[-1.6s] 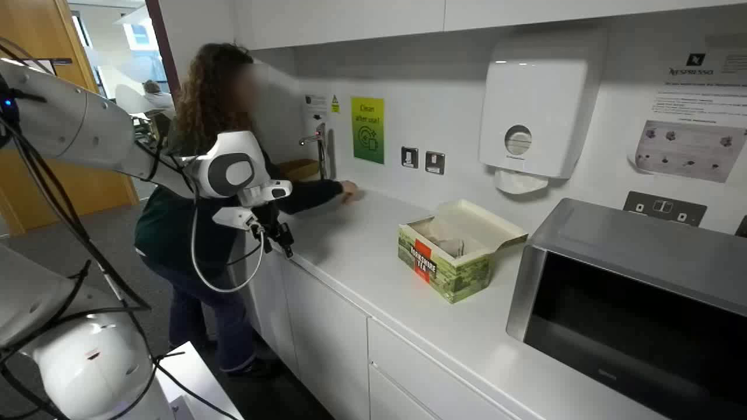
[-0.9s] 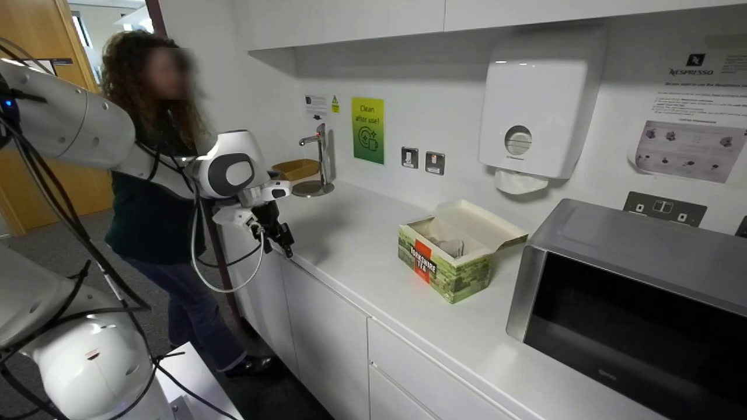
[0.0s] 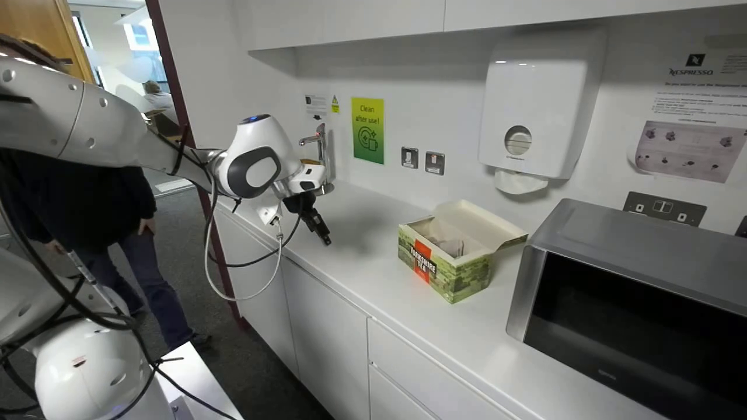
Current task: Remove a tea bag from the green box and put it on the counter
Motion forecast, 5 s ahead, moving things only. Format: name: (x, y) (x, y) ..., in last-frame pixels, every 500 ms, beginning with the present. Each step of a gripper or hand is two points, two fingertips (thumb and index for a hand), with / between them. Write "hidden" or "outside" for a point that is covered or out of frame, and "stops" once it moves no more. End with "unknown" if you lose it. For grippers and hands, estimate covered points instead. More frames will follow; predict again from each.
gripper: (329, 244)/(316, 230) (346, 239)/(334, 224) (345, 240)/(333, 225) (366, 233)/(354, 216) (384, 229)/(373, 212) (397, 230)/(388, 212) (399, 234)/(391, 216) (399, 233)/(391, 216) (399, 234)/(391, 216) (400, 241)/(392, 223) (417, 238)/(408, 221)

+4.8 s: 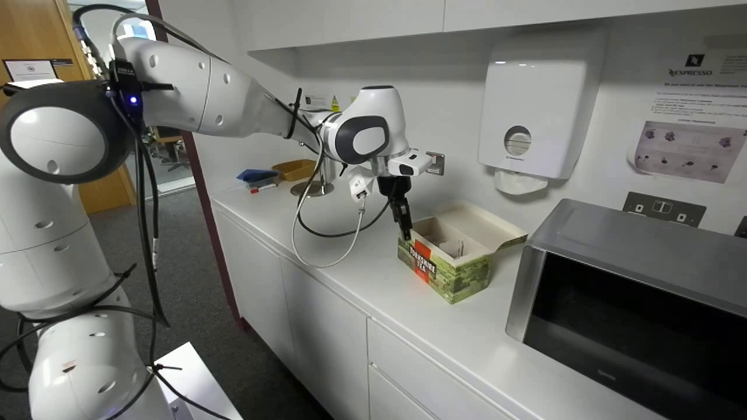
gripper: (409, 240)/(400, 223) (432, 238)/(422, 223) (444, 238)/(429, 226) (444, 239)/(430, 226) (444, 239)/(430, 226) (444, 239)/(430, 226) (444, 239)/(430, 227) (454, 248)/(439, 236) (470, 252)/(449, 241) (473, 245)/(450, 235) (466, 242)/(444, 231)

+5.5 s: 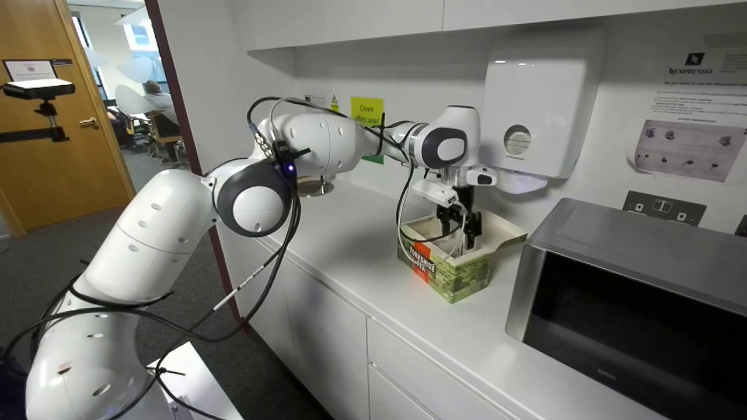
tea bag: (453, 249) (453, 249) (453, 249) (454, 248) (456, 243) (455, 234) (448, 218) (422, 206) (399, 217) (391, 229) (388, 240)
human hand on the left: outside outside outside outside outside outside outside (64, 153)/(79, 150) (28, 160)/(44, 157) (13, 167)/(29, 164) (8, 174)/(24, 171)
human hand on the right: outside (26, 121)/(35, 139) outside outside outside outside (27, 126)/(16, 140) (123, 128)/(110, 140) (128, 137)/(110, 148) (99, 123)/(83, 127) (70, 99)/(57, 95)
gripper: (469, 249)/(447, 237) (466, 248)/(444, 235) (461, 252)/(444, 242) (456, 248)/(451, 245) (456, 242)/(456, 242) (457, 225)/(457, 225) (453, 211)/(453, 211) (426, 196)/(425, 196) (400, 209)/(399, 208) (394, 229)/(394, 229) (384, 237)/(383, 236)

